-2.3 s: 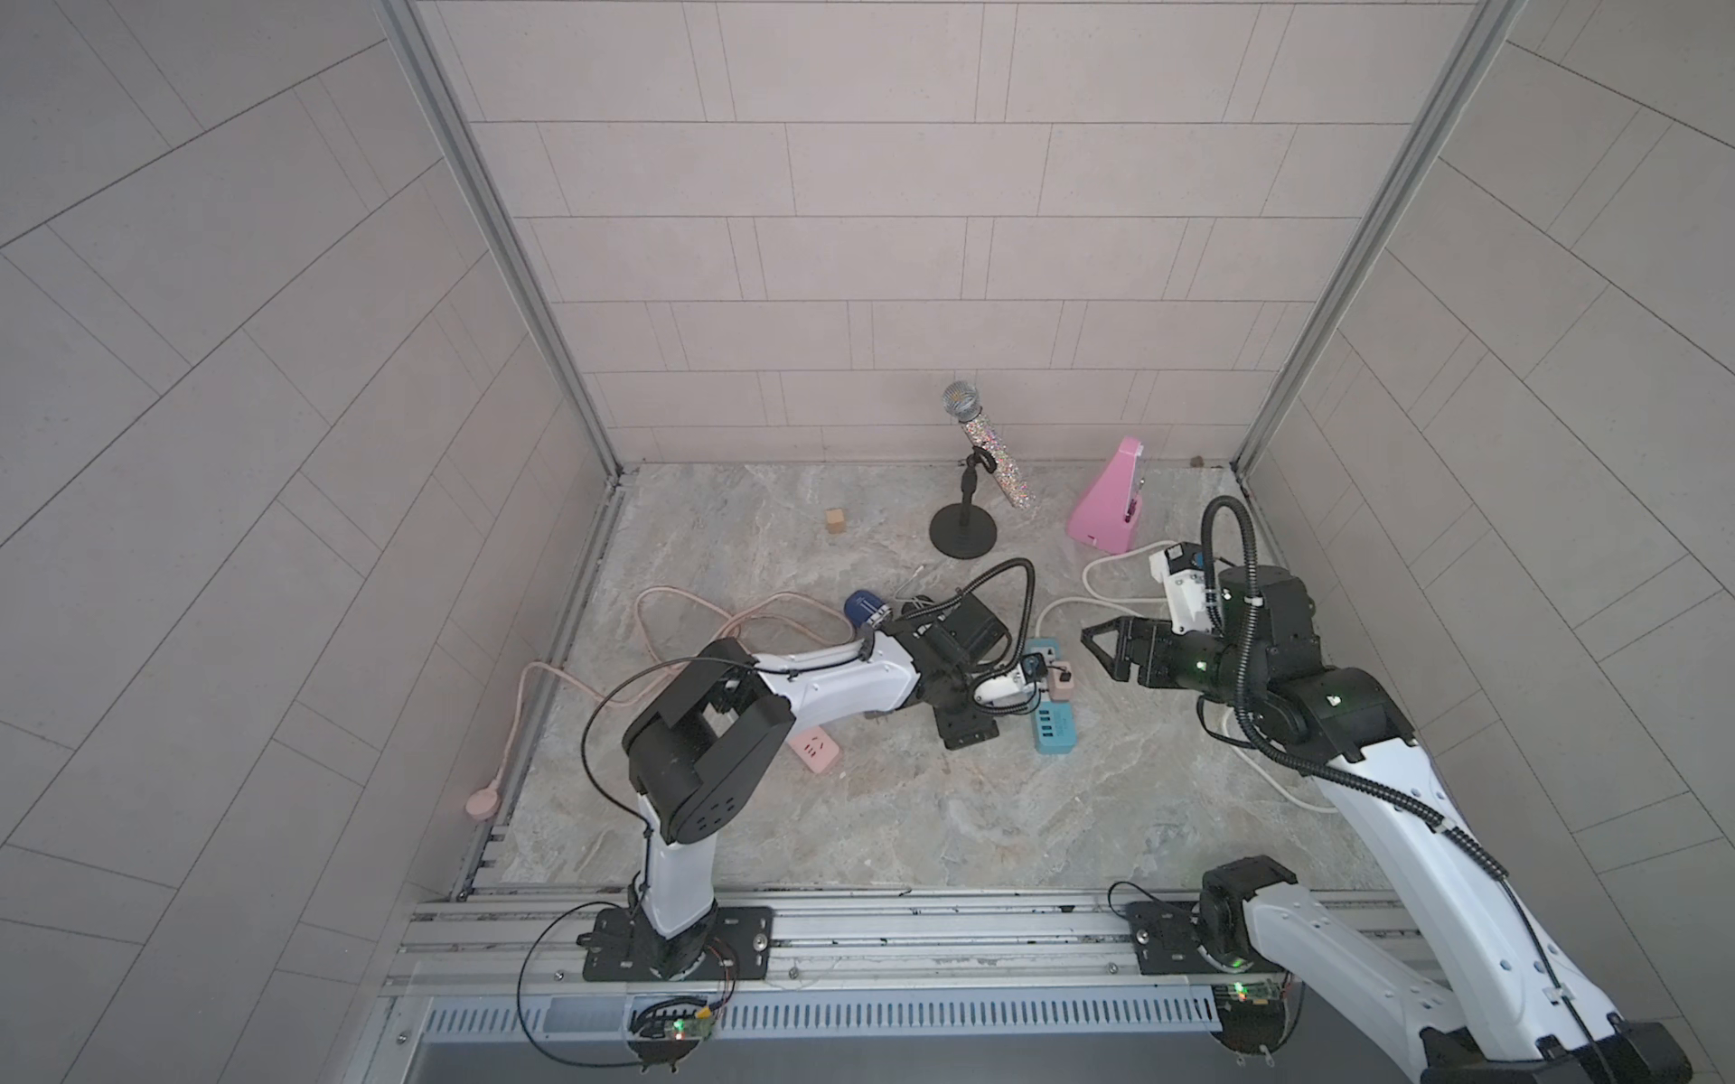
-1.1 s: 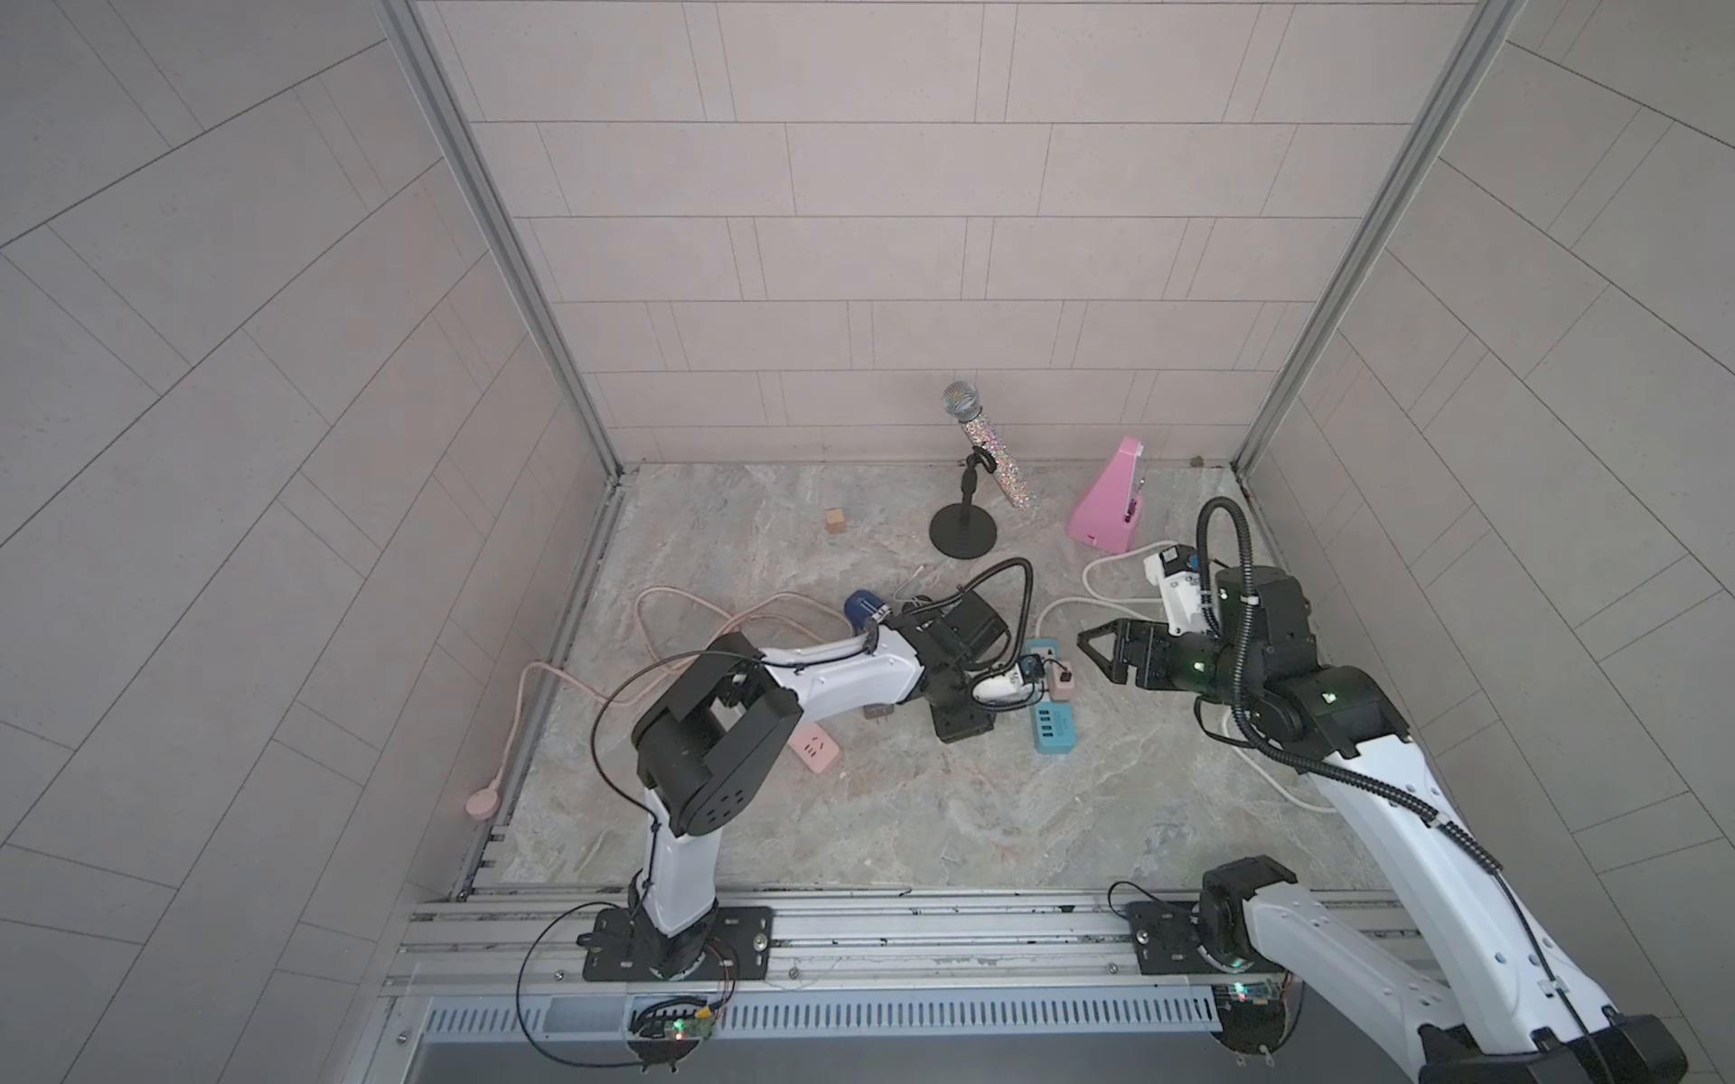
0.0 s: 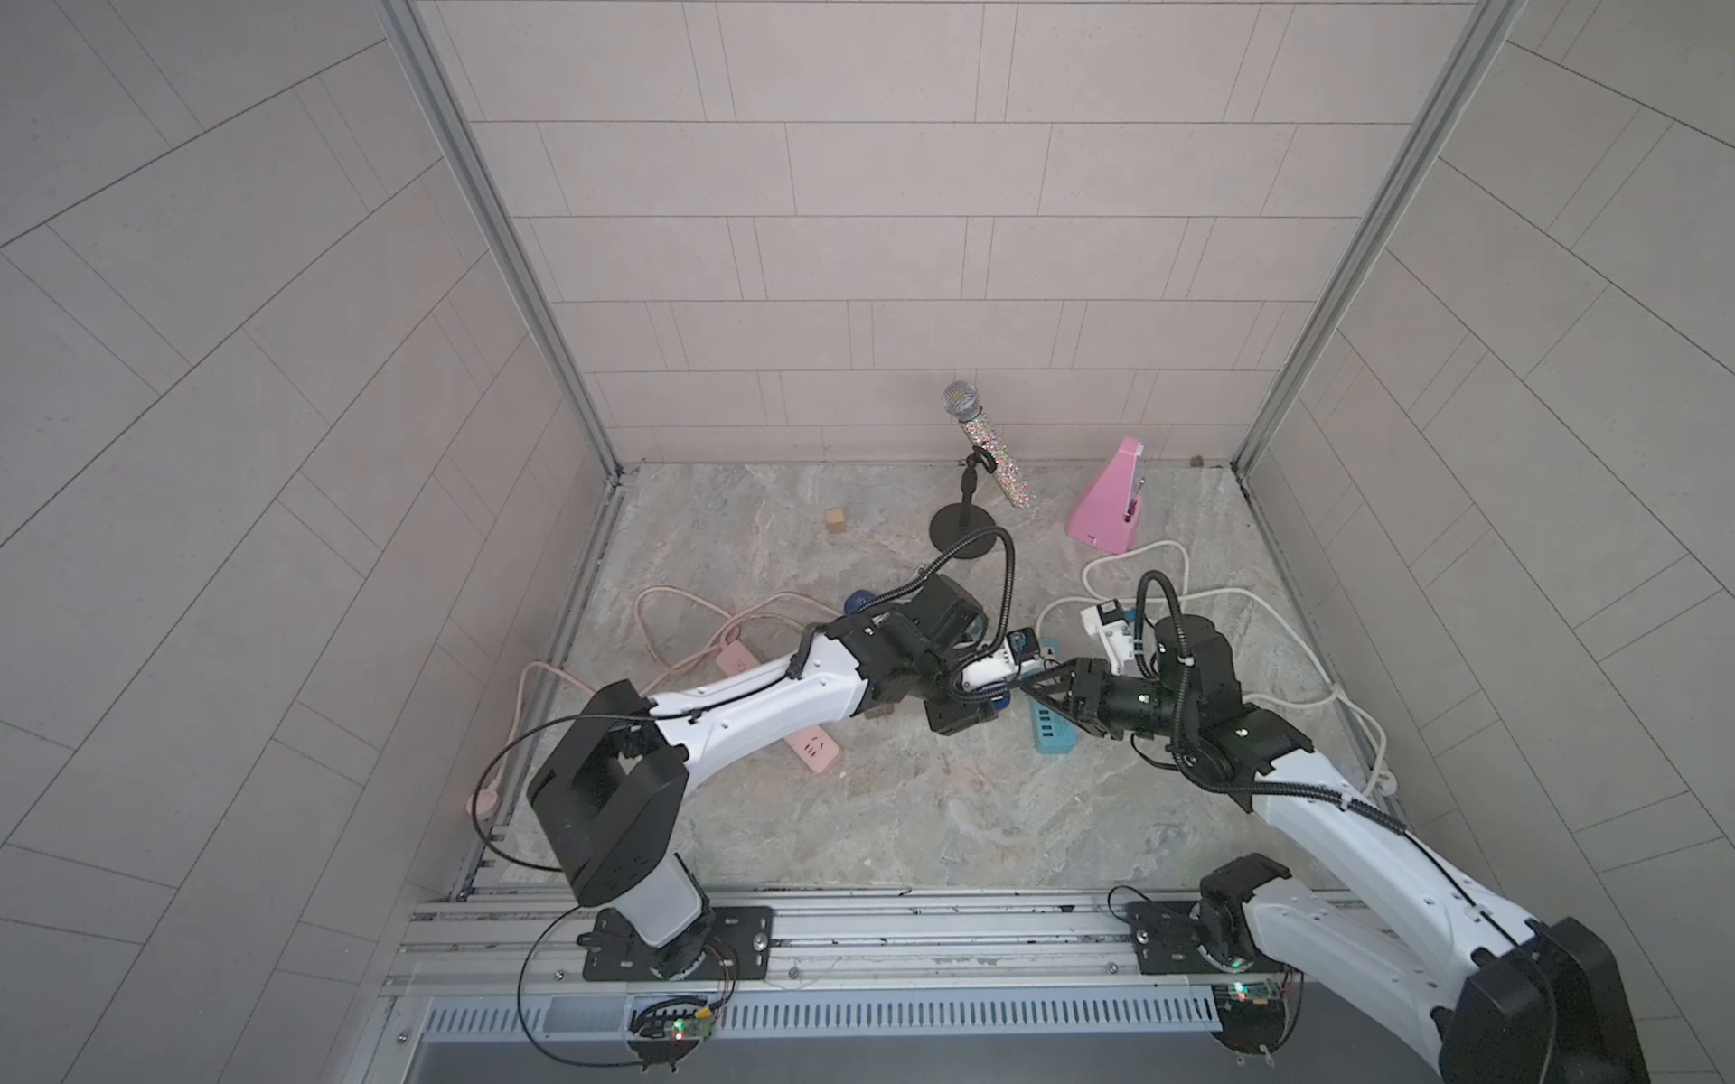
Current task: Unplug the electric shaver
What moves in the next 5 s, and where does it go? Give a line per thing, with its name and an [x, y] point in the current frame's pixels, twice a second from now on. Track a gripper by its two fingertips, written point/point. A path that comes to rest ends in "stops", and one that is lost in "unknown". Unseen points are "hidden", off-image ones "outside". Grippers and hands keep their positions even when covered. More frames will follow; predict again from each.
left gripper: [1011, 707]/[1006, 675] [1007, 710]/[1001, 677] [1006, 710]/[1000, 677] [1005, 709]/[1000, 676] [1004, 706]/[998, 674] [999, 705]/[993, 673] [989, 705]/[981, 675] [965, 702]/[957, 675] stops
right gripper: [1025, 691]/[1014, 680] [1016, 683]/[1008, 673] [1017, 679]/[1009, 668] [1018, 677]/[1010, 666] [1015, 676]/[1007, 665] [1015, 668]/[1007, 656] [1019, 650]/[1011, 637] [1038, 664]/[1030, 650] [1038, 689]/[1032, 678] [1036, 700]/[1030, 689] [1036, 706]/[1031, 694]

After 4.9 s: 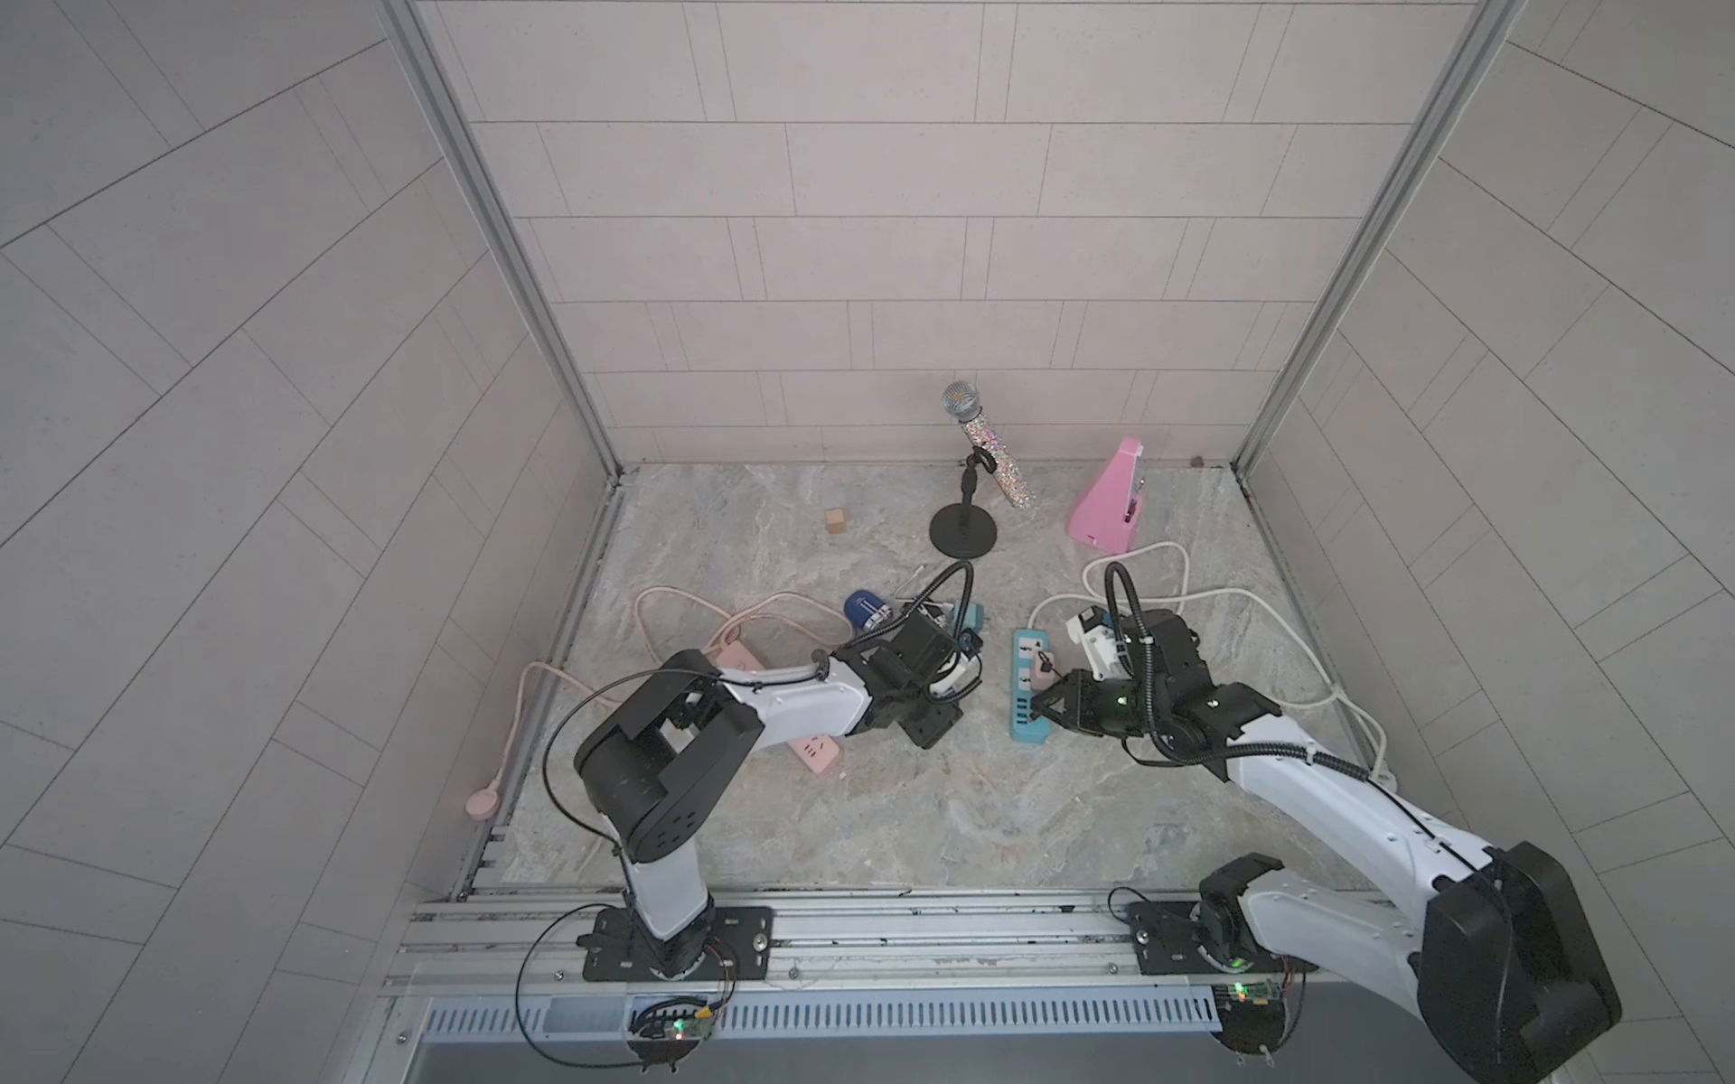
left gripper: [971, 705]/[960, 677] [968, 699]/[957, 675] [974, 696]/[961, 675] [982, 699]/[968, 677] [1003, 709]/[987, 687] [1019, 711]/[1003, 689] [1027, 710]/[1009, 688] [1030, 708]/[1011, 686] stops
right gripper: [1036, 707]/[1030, 696] [1038, 699]/[1033, 686] [1029, 696]/[1023, 666] stops

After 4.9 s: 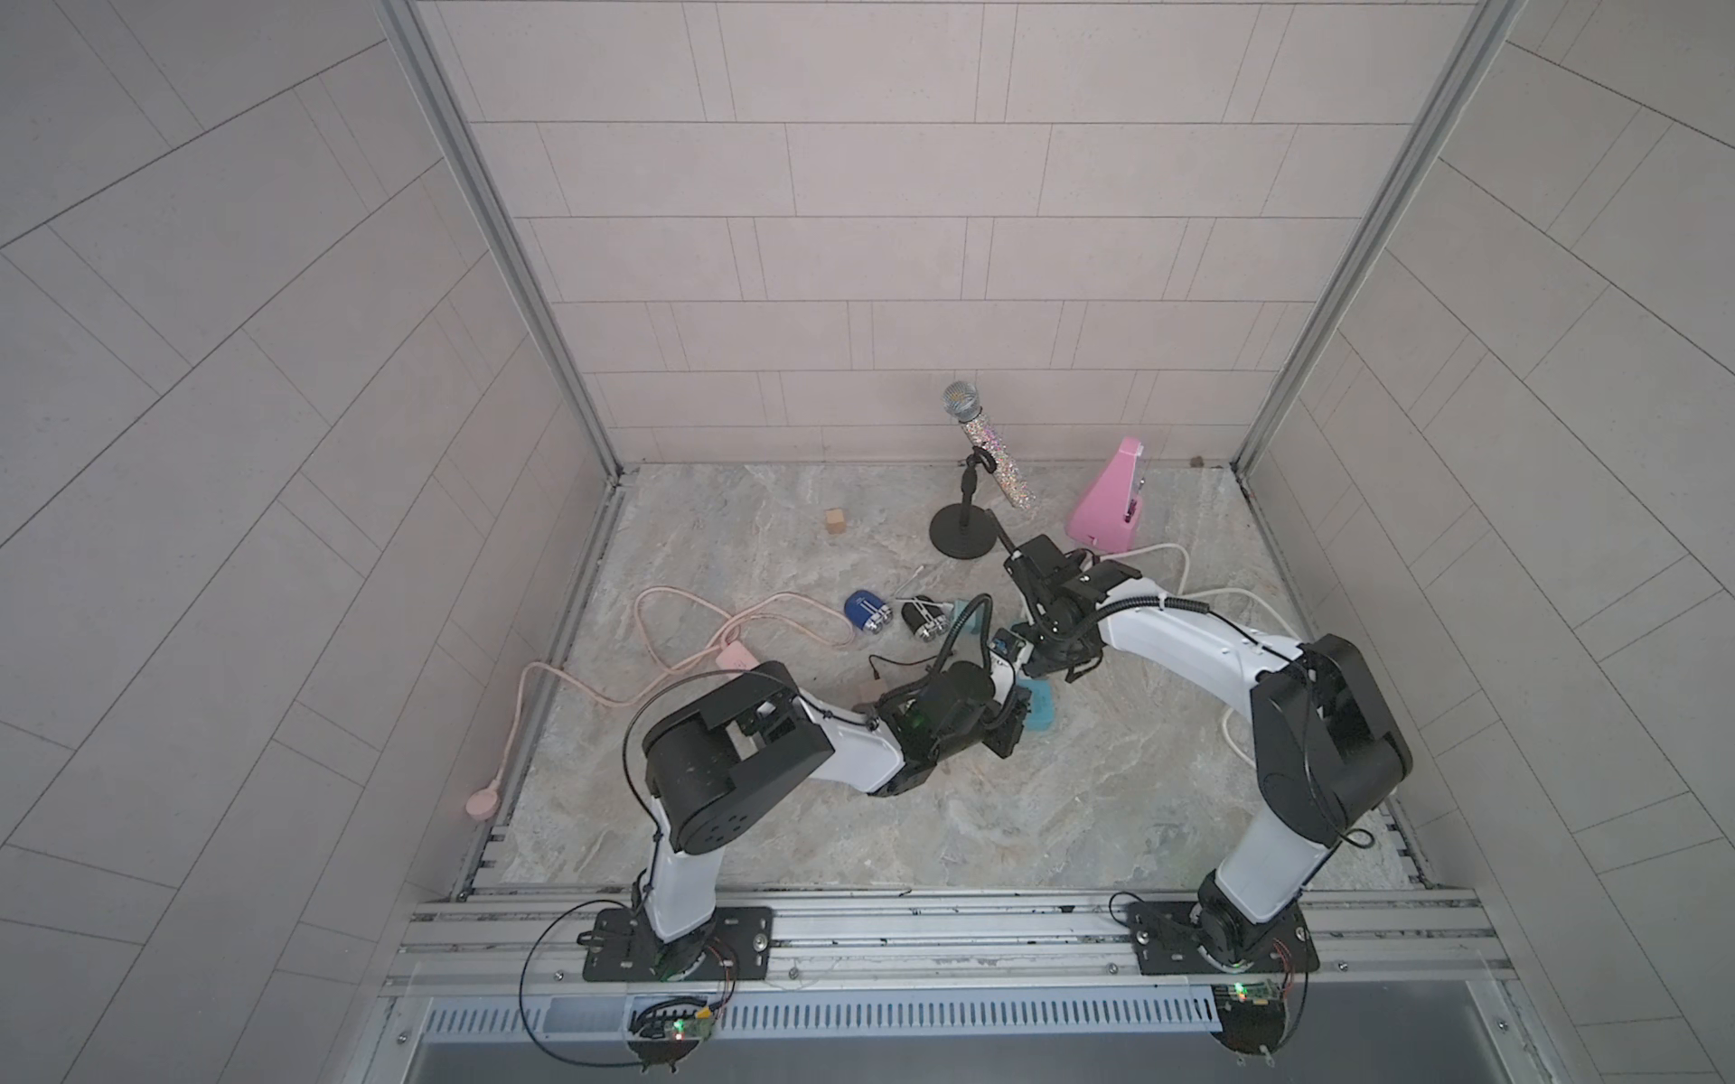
blue power strip: [1030, 675] [1038, 686] [1041, 694] [1038, 696] [1038, 696] [1043, 701] [1049, 699] [1052, 694] [1052, 696] [1044, 707] [1044, 710]
left gripper: [1033, 696]/[1014, 677] [1022, 696]/[1006, 677] [1000, 702]/[979, 688] [1000, 699]/[979, 686] [998, 697]/[976, 683] [998, 696]/[976, 683] [998, 696]/[976, 683] [998, 696]/[976, 683] [998, 696]/[976, 683] [998, 699]/[976, 686] [987, 637]/[971, 626]

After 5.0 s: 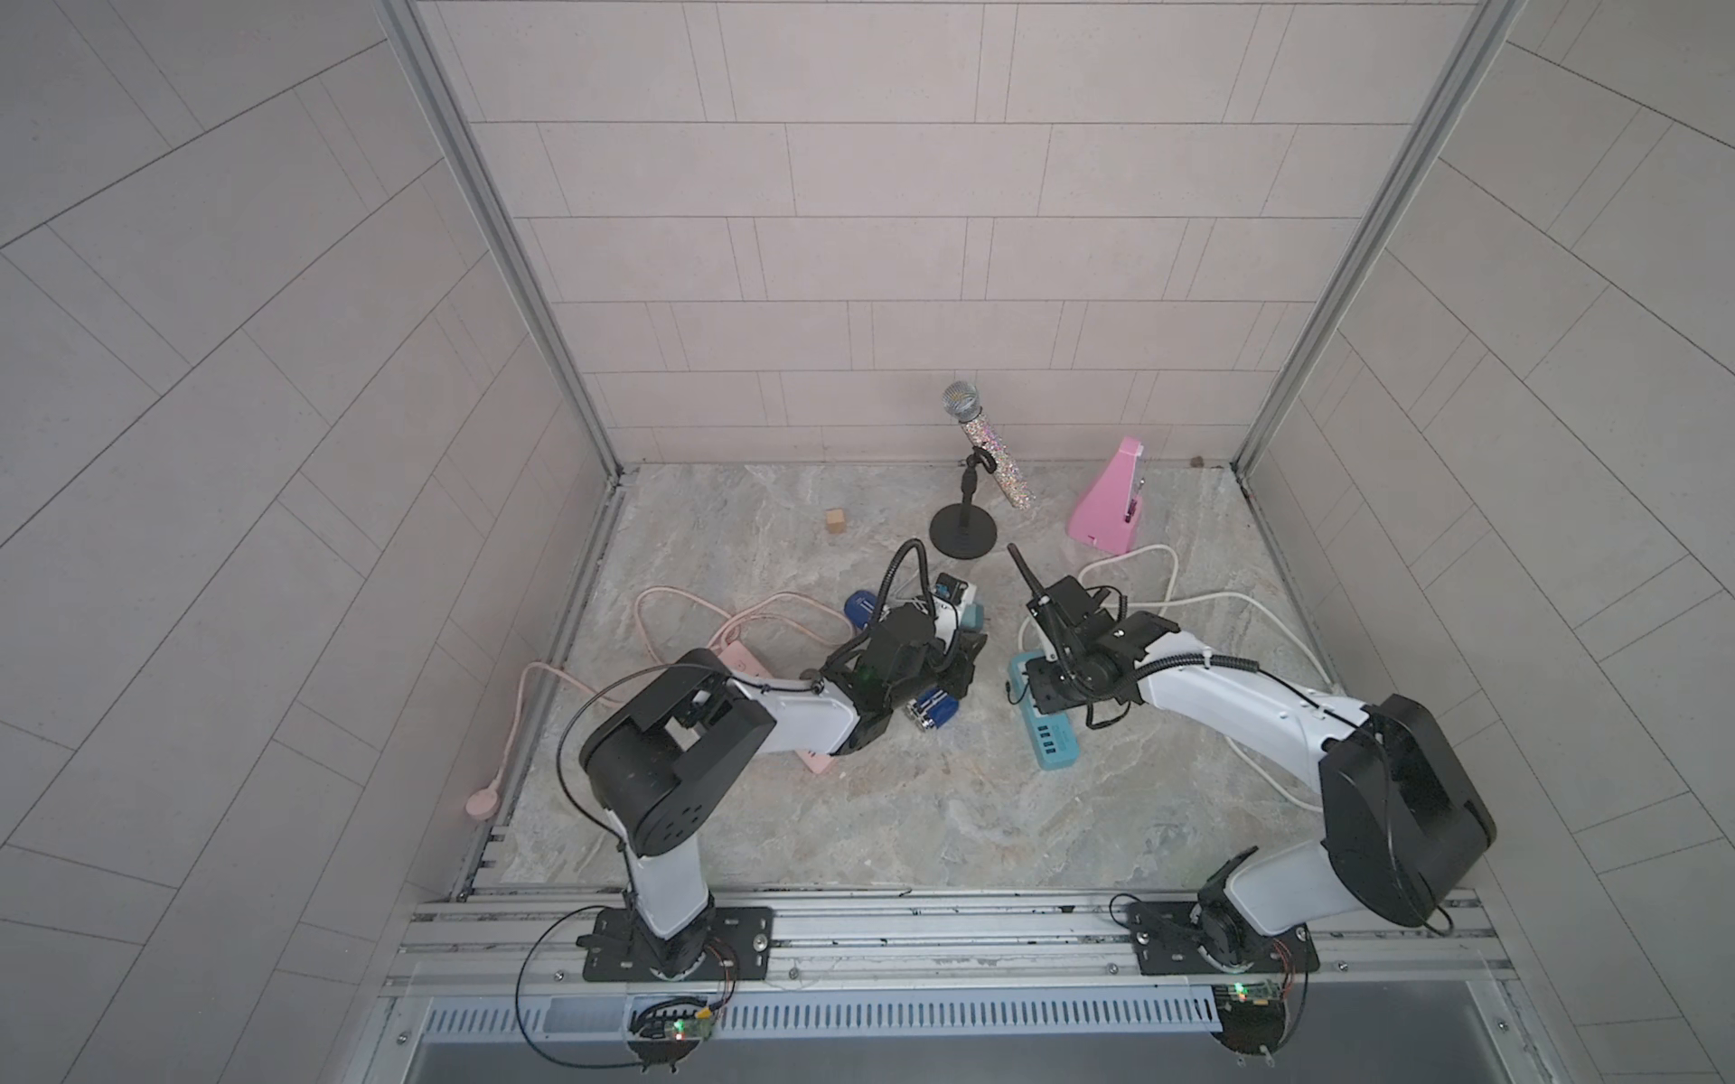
left gripper: [987, 637]/[971, 626] [1025, 656]/[1009, 642] [1033, 663]/[1017, 648] [1033, 679]/[1020, 661] [1033, 675]/[1022, 659] [1024, 668]/[1011, 652] [1003, 612]/[984, 602] [930, 637]/[908, 631] [911, 648]/[889, 648] stops
right gripper: [1041, 710]/[1027, 677] [1044, 710]/[1030, 677] [1041, 711]/[1030, 678] [1041, 713]/[1028, 680] [1044, 713]/[1030, 680] [1059, 702]/[1048, 667] [1046, 664]/[1030, 637] [965, 664]/[954, 645] [962, 667]/[951, 650] [972, 680]/[963, 661] [992, 676]/[981, 654]

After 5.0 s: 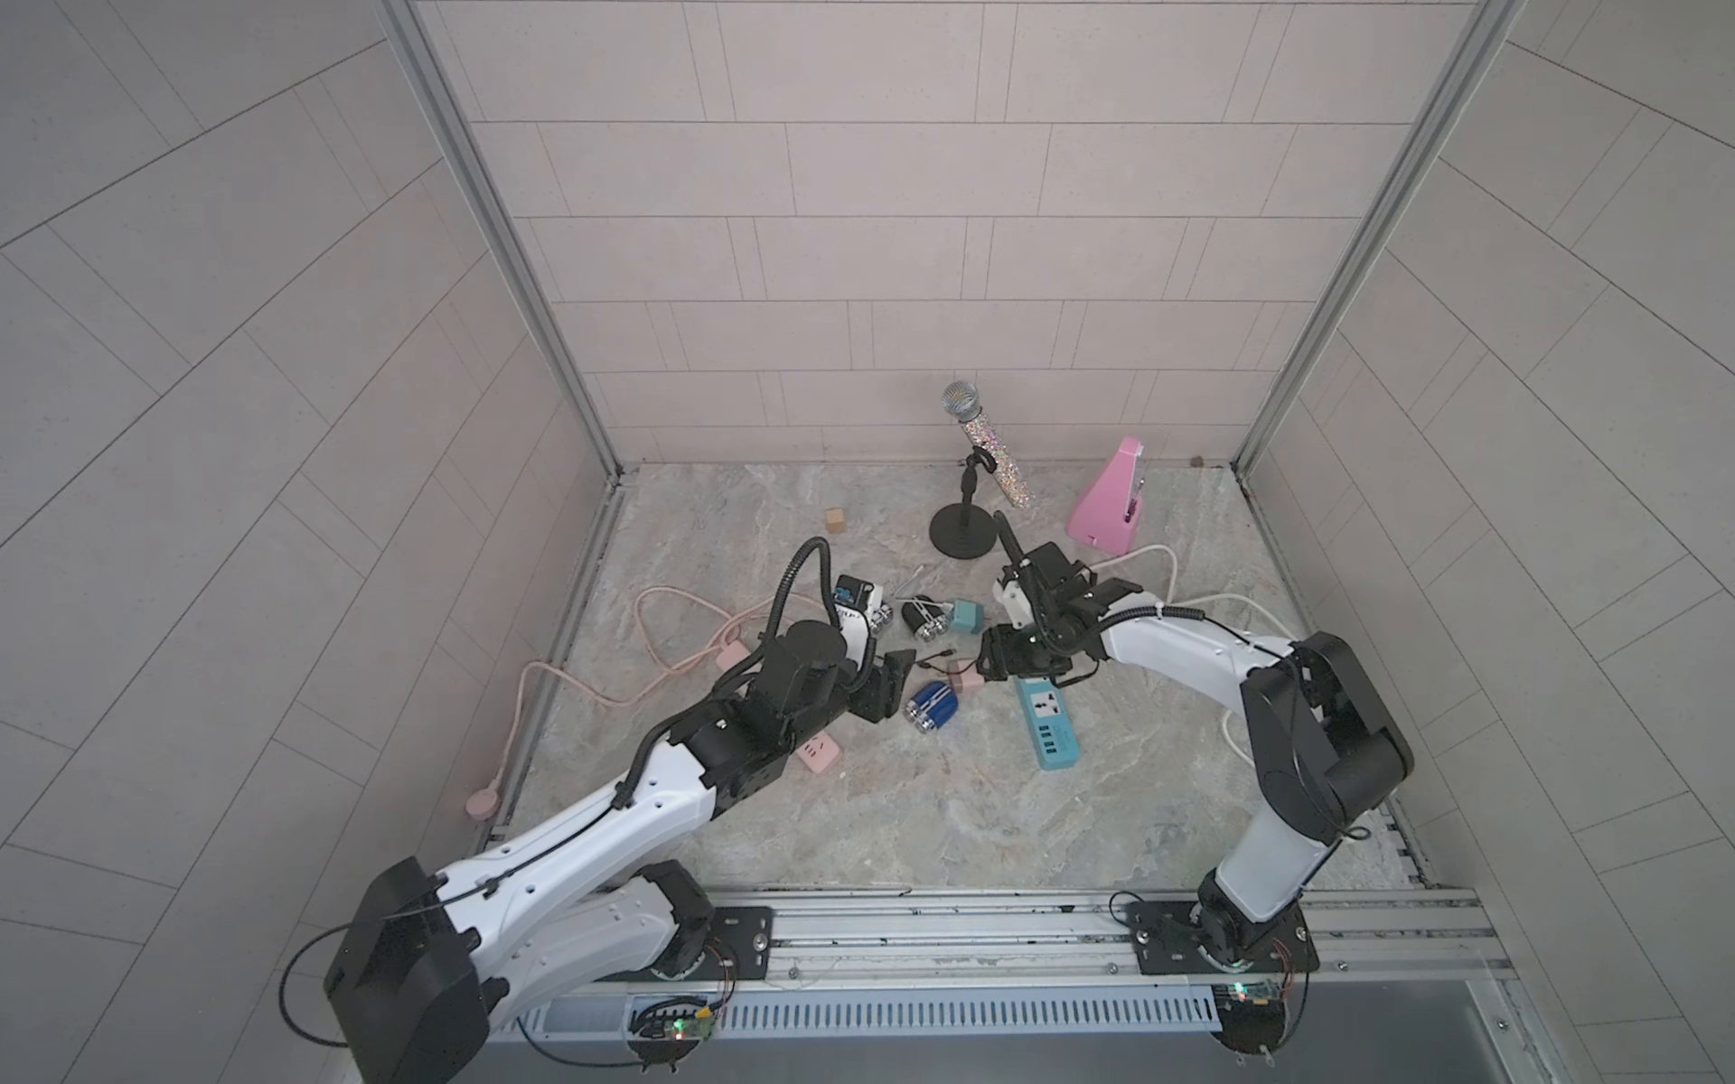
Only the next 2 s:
left gripper: [914, 653]/[892, 650] [840, 604]/[816, 604] [746, 594]/[722, 594] [746, 623]/[721, 623] [754, 612]/[729, 612]
right gripper: [987, 680]/[976, 659] [1060, 621]/[1055, 585] [1131, 631]/[1136, 598] [1109, 659]/[1111, 626] [1114, 645]/[1120, 612]

